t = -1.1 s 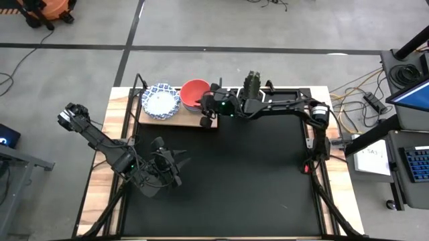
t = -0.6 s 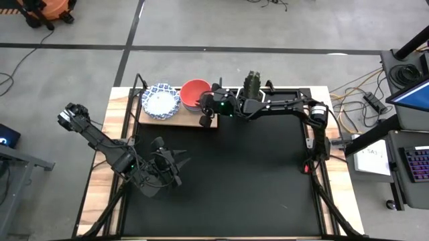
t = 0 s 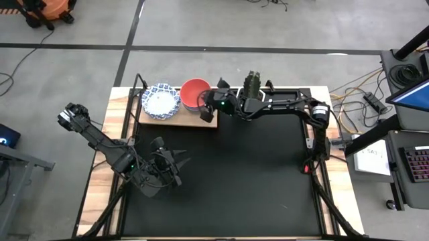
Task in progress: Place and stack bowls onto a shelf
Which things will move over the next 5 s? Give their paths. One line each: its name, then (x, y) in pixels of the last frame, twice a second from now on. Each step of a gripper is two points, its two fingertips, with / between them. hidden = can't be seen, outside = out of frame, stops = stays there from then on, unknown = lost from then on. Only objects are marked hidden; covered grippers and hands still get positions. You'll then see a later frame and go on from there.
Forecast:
left gripper: (191, 158)/(187, 151) (199, 149)/(195, 143) (206, 141)/(204, 136) (211, 98)/(208, 95) (210, 94)/(208, 91) (202, 101)/(200, 98) (185, 124)/(184, 122) (176, 132)/(176, 130) (170, 135)/(170, 133) stops
right gripper: (200, 97)/(198, 108) (213, 108)/(212, 114) (227, 118)/(227, 121) (237, 131)/(237, 135) (239, 133)/(239, 136) (243, 135)/(243, 139) (255, 138)/(256, 141) (266, 136)/(266, 140) (277, 134)/(277, 137) (273, 143)/(275, 147) (273, 145)/(274, 149)

